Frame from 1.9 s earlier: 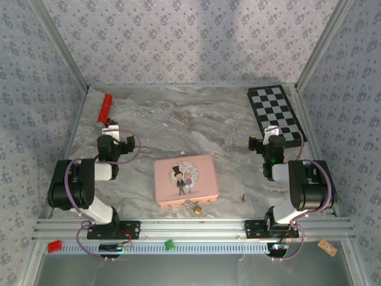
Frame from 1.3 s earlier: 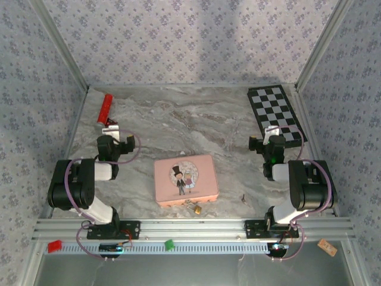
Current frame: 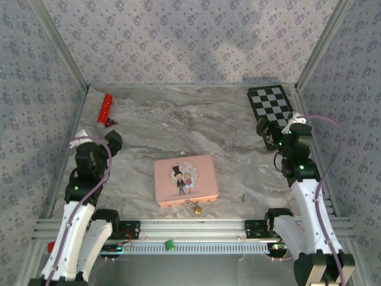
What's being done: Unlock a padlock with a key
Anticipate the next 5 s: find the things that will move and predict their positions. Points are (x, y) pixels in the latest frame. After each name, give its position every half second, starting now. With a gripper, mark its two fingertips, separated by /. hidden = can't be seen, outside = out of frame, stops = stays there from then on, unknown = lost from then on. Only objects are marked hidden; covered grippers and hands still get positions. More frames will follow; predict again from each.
small silver key: (244, 200) (244, 200) (244, 200) hidden hidden hidden hidden (210, 151) (205, 150) (197, 147) (190, 146)
robot's left gripper: (92, 143)/(110, 130) (116, 149)/(131, 139) (119, 147)/(136, 141) (119, 149)/(136, 142) (119, 148)/(136, 142) (119, 149)/(136, 143) (119, 149)/(136, 143) (131, 143)/(148, 137) (160, 135)/(175, 134) (177, 136)/(188, 138) (182, 136)/(189, 138)
robot's right gripper: (263, 119)/(283, 126) (239, 156)/(259, 162) (237, 185)/(253, 191) (239, 195)/(251, 200) (241, 200)/(246, 202) (241, 199)/(245, 201) (242, 199)/(243, 199) (228, 164)/(228, 164) (199, 147)/(199, 147) (194, 143)/(194, 143) (189, 146)/(189, 146)

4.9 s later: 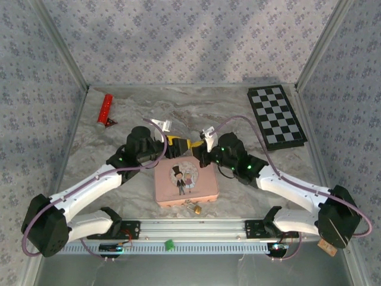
small silver key: (190, 145) (189, 147) (190, 146) (190, 145) (190, 139) (189, 133) (191, 133) (192, 133) (192, 133) (194, 133) (210, 141)
robot's left gripper: (181, 136)/(190, 138) (184, 136)/(188, 137) (187, 138)/(190, 139) (189, 138)/(189, 138) (185, 133)/(186, 133) (186, 126)/(186, 126) (189, 126)/(189, 126) (192, 127)/(192, 127) (192, 126)/(192, 126) (191, 126)/(194, 126) (161, 127)/(176, 126)
robot's right gripper: (190, 145)/(190, 145) (189, 147)/(189, 147) (190, 146)/(190, 146) (191, 145)/(191, 145) (195, 140)/(201, 136) (193, 136)/(195, 133) (195, 135)/(195, 132) (195, 134)/(195, 133) (194, 135)/(194, 134) (196, 134)/(196, 134) (211, 139)/(211, 139)

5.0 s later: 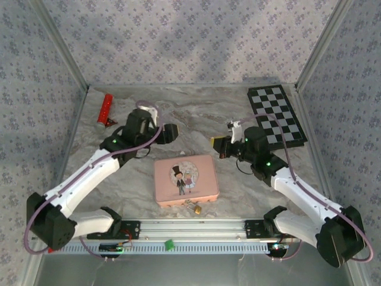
small silver key: (210, 141) (224, 143) (232, 144) (233, 145) (232, 145) (231, 146) (228, 146) (225, 146) (223, 148) (222, 149) (221, 151)
brass padlock: (196, 209) (196, 209) (196, 209) (193, 200) (191, 177) (192, 164) (192, 163) hidden hidden hidden (194, 161)
pink tin case: (186, 181) (186, 181) (186, 181) (186, 171) (185, 149) (184, 138) stops
robot's left gripper: (161, 126)/(176, 126) (177, 171)/(192, 189) (171, 182)/(186, 201) (167, 178)/(182, 194) (172, 149)/(186, 162) (168, 136)/(184, 148) (170, 158)/(187, 160) (186, 162)/(199, 162) (188, 160)/(200, 160) (192, 158)/(202, 158) (195, 157)/(199, 157)
robot's right gripper: (211, 138)/(211, 138) (228, 143)/(228, 143) (234, 143)/(234, 143) (234, 143)/(234, 143) (234, 144)/(234, 144) (233, 144)/(233, 144) (230, 145)/(230, 145) (225, 146)/(225, 146) (224, 147)/(224, 147) (222, 148)/(222, 148) (221, 150)/(221, 150)

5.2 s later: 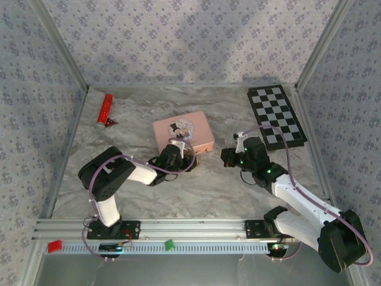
small silver key: (220, 151) (218, 155) (210, 165) (206, 165) (202, 164) (201, 163) (200, 162) (199, 160) stops
brass padlock: (194, 161) (194, 163) (195, 159) (195, 156) (195, 155) stops
pink tin case: (183, 137) (183, 138) (183, 135) (182, 132) (181, 130) stops
robot's left gripper: (196, 157)/(198, 157) (195, 158)/(196, 158) (195, 155)/(197, 155) (196, 152)/(197, 151) (195, 151)/(196, 150) stops
robot's right gripper: (221, 150)/(221, 150) (218, 154)/(219, 154) (210, 166)/(210, 166) (205, 167)/(205, 167) (204, 166)/(204, 166) (202, 165)/(202, 165) (202, 163)/(202, 163) (201, 163)/(201, 163) (201, 162)/(201, 162) stops

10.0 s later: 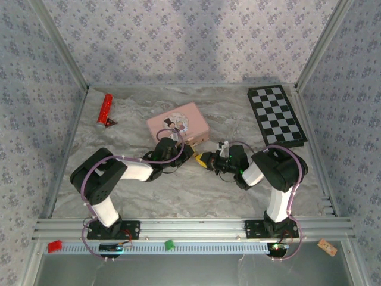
robot's right gripper: (197, 157)/(197, 157) (198, 155)/(199, 158) (196, 160)/(196, 161) (197, 160)/(197, 160) (200, 156)/(201, 159) (196, 155)/(202, 153) (196, 175)/(201, 167) (193, 169)/(199, 162) (193, 165)/(197, 160) (193, 164)/(195, 162) (194, 162)/(195, 161)

